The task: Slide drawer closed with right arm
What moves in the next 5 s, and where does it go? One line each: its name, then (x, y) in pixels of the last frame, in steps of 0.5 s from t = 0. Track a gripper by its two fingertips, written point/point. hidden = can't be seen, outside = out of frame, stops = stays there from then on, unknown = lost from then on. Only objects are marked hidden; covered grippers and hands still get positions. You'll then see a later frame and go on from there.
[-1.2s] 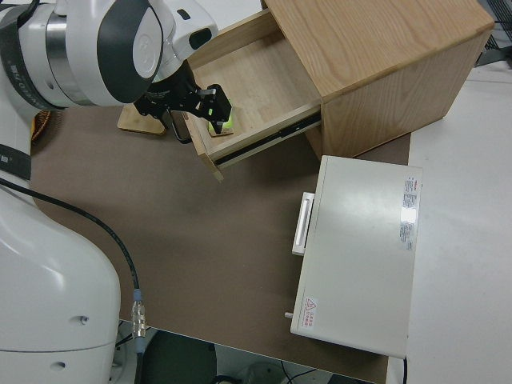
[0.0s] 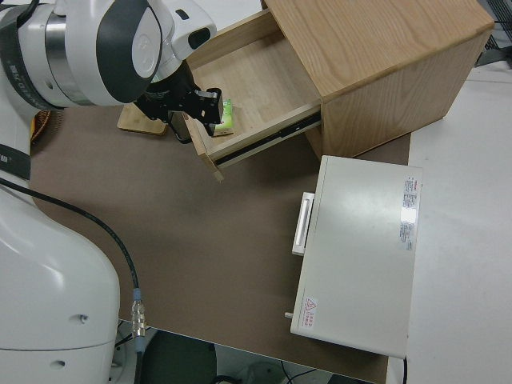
wooden drawer with black handle: (238, 94) (238, 94) (238, 94) (238, 94) (238, 94) (238, 94) (238, 94) (238, 94) (252, 88) (269, 80) (292, 69)
small green carton: (220, 117) (220, 117) (220, 117) (220, 117) (220, 117) (220, 117) (220, 117) (220, 117) (233, 111) (250, 103) (273, 93)
black robot gripper: (211, 134)/(172, 130) (186, 133)/(161, 130) (161, 131)/(151, 130) (137, 133)/(132, 134) (114, 137)/(109, 141) (115, 141)/(110, 146) (133, 145)/(128, 149) (157, 141)/(152, 145) (180, 133)/(176, 137) (204, 124)/(199, 128) (230, 115)/(225, 119)

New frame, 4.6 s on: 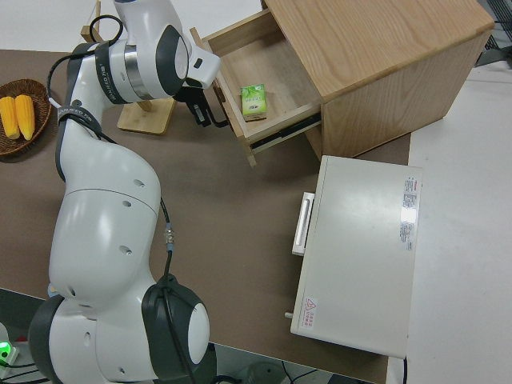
wooden drawer with black handle: (272, 78) (297, 67) (322, 55) (333, 50) (339, 47) stops
small green carton: (254, 102) (278, 90) (303, 79) hidden hidden hidden hidden hidden hidden hidden hidden
black robot gripper: (209, 122)/(204, 126) (236, 114)/(230, 118) (262, 105)/(257, 109) (277, 102)/(271, 106) (272, 99)/(266, 103) (237, 97)/(232, 101) (204, 100)/(200, 103) (176, 116)/(172, 118) (161, 131)/(155, 131) (180, 137)/(165, 137) (198, 134)/(161, 133)

